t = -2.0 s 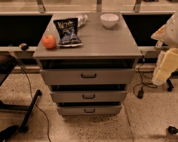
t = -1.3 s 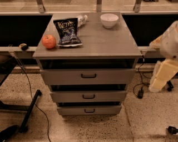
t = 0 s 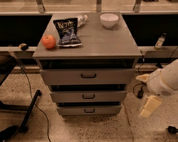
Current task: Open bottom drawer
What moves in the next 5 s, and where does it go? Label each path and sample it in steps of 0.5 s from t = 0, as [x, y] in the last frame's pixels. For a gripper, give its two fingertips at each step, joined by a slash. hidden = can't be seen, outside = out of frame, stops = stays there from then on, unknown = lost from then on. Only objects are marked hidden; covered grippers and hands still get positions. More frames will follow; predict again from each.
robot gripper: [136, 78]/[142, 117] [131, 85]/[139, 123] [127, 93]/[135, 129] [122, 95]/[126, 127] [116, 101]/[120, 130] [117, 101]/[120, 131] [117, 102]/[120, 132] [115, 101]/[118, 132] [112, 102]/[115, 130] [108, 102]/[112, 129] [108, 103]/[113, 130]

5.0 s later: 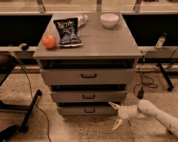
robot gripper: [108, 103]/[113, 130] [111, 104]/[115, 130] [112, 105]/[115, 130] [111, 105]/[114, 129] [111, 105]/[113, 128] [111, 106]/[113, 128] [110, 105]/[112, 127] [107, 104]/[109, 125] [107, 104]/[108, 123] [106, 105]/[107, 123] [105, 108]/[106, 124]

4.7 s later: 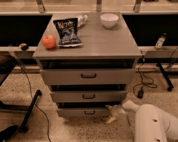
gray drawer with black handle: [89, 110] [89, 112] [89, 113] [89, 116] [90, 118] stops
robot gripper: [106, 106]/[107, 123] [105, 109]/[106, 124] [106, 113]/[107, 128] [107, 117]/[108, 133] [108, 122]/[110, 139] [108, 118]/[110, 134] [106, 114]/[106, 124] [104, 113]/[104, 119] [103, 115]/[103, 119] [102, 118]/[102, 119] [101, 122]/[101, 123]

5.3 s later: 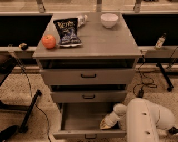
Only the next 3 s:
robot gripper: [100, 127]/[101, 129] [101, 130]/[102, 132] [102, 131]/[102, 133] [102, 131]/[103, 133] [103, 131]/[104, 133] [103, 128]/[104, 130] [106, 123]/[106, 125]

